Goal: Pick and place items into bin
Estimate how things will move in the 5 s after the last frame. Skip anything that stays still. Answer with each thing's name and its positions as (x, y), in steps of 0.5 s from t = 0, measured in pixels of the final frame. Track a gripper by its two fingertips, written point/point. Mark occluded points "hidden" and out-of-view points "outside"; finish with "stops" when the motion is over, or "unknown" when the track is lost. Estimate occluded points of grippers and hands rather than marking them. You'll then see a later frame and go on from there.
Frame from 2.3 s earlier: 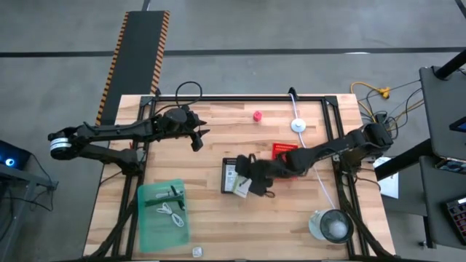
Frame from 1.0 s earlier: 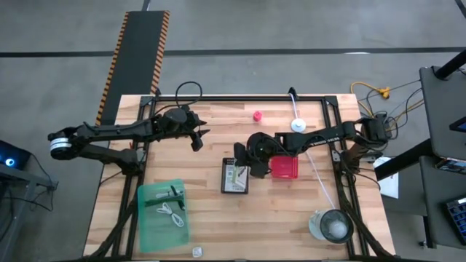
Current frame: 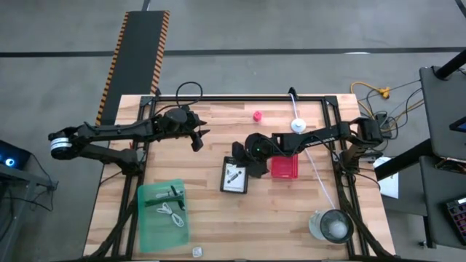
robot's left gripper: (207, 123)/(209, 129) (207, 123)/(209, 129) (207, 123)/(209, 129) (209, 129)/(211, 135) (212, 136)/(213, 143) (216, 153)/(215, 160) (210, 185)/(206, 191) (207, 197)/(202, 203) (208, 191)/(205, 198) (212, 184)/(209, 191) (214, 184)/(212, 191)

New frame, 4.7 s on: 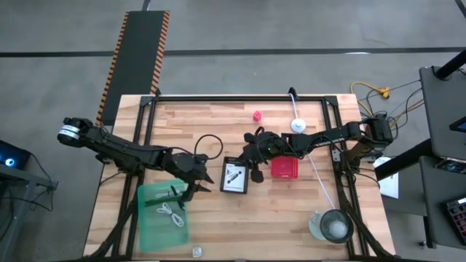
robot's left gripper: (214, 184)/(211, 191) (215, 184)/(213, 191) (215, 184)/(213, 191) (215, 184)/(213, 191) (218, 183)/(216, 190) (215, 206)/(209, 212) (213, 225)/(207, 231) (197, 236)/(195, 244) (197, 248)/(194, 257) (205, 250)/(204, 258) (200, 247)/outside
robot's right gripper: (235, 165)/(234, 163) (236, 177)/(235, 174) (235, 183)/(234, 180) (233, 179)/(233, 176) (234, 180)/(233, 177) (237, 181)/(236, 178) stops

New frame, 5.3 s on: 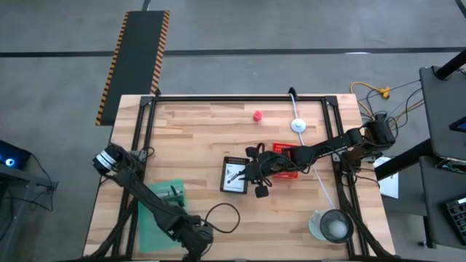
blue and white charger plug: hidden hidden hidden hidden hidden hidden (215, 215) (230, 193) (241, 179) (244, 174) (246, 173)
robot's left gripper: (200, 246)/(199, 261) (197, 247)/(197, 261) (199, 244)/(199, 258) (200, 242)/(200, 256) (195, 246)/(194, 252) (196, 238)/(194, 244) (220, 213)/(216, 220) (236, 188)/(233, 195) (244, 172)/(243, 177) (248, 168)/(246, 173) (250, 167)/(249, 172)
robot's right gripper: (239, 179)/(238, 176) (239, 178)/(238, 176) (239, 178)/(238, 176) (239, 178)/(238, 176) (239, 178)/(238, 176) (243, 177)/(242, 174) (251, 170)/(251, 168) (259, 170)/(258, 167) (247, 176)/(246, 166) stops

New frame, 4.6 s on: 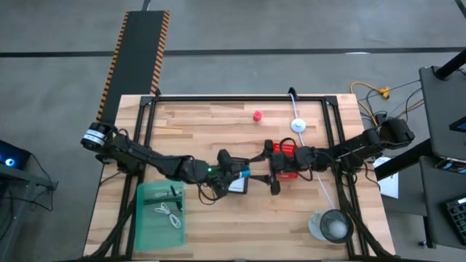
blue and white charger plug: (245, 173) (247, 172) (259, 163) (272, 154) (285, 151) (284, 160) (284, 165) stops
robot's left gripper: (248, 168)/(247, 173) (250, 167)/(249, 172) (251, 159)/(250, 169) (239, 146)/(239, 161) (238, 143)/(238, 158) (237, 140)/(236, 156) (241, 122)/(240, 136) (236, 119)/(236, 133) (224, 125)/(223, 140) (220, 130)/(218, 145) (220, 129)/(219, 144)
robot's right gripper: (248, 174)/(246, 161) (248, 175)/(246, 164) (246, 170)/(245, 162) (264, 150)/(265, 144) (284, 155)/(287, 150) (284, 158)/(288, 151) (273, 149)/(276, 142) (262, 129)/(267, 122) (254, 119)/(261, 110) (252, 122)/(259, 113) (256, 122)/(259, 118)

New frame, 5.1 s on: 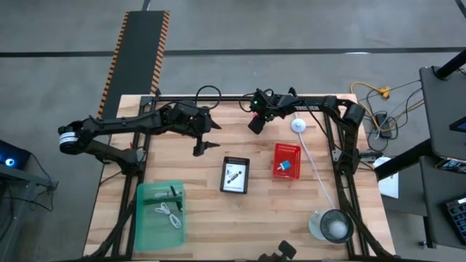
pink cube: (257, 116) hidden hidden hidden (190, 113) (191, 112) (191, 113) hidden (217, 106) (225, 103) (239, 107)
robot's left gripper: (221, 129)/(219, 144) (221, 129)/(219, 144) (220, 129)/(219, 144) (201, 104)/(207, 116) (189, 103)/(196, 113) (188, 105)/(195, 115) (190, 108)/(195, 116) (192, 107)/(194, 112) (217, 105)/(217, 110) (222, 102)/(222, 107) (238, 106)/(237, 111)
robot's right gripper: (256, 122)/(259, 118) (260, 119)/(260, 118) (260, 120)/(260, 119) (259, 123)/(260, 121) (258, 124)/(259, 121) (258, 124)/(259, 121) (258, 124)/(260, 121) (258, 124)/(259, 121) (252, 116)/(253, 114) (249, 118)/(250, 112) (245, 119)/(247, 107)

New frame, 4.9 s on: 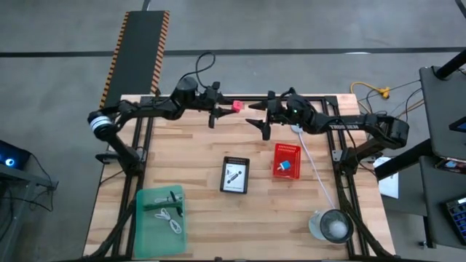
pink cube: (237, 106) (244, 111) (245, 112) (249, 115) (255, 117) (260, 120) (270, 132) (280, 146) (287, 155) stops
robot's left gripper: (235, 104)/(235, 110) (242, 108)/(242, 114) (244, 110)/(242, 116) (249, 116)/(248, 121) (251, 116)/(249, 121) (250, 111)/(247, 122) (250, 108)/(247, 119) (249, 107)/(247, 118) (249, 106)/(247, 117) (224, 118)/(224, 118) (188, 132)/(188, 132)
robot's right gripper: (245, 119)/(248, 108) (245, 117)/(247, 107) (245, 117)/(247, 108) (247, 116)/(248, 111) (249, 117)/(250, 112) (256, 119)/(258, 113) (275, 139)/(277, 135) (284, 156)/(286, 152) (282, 158)/(285, 151) (269, 149)/(271, 141) (261, 141)/(262, 132)

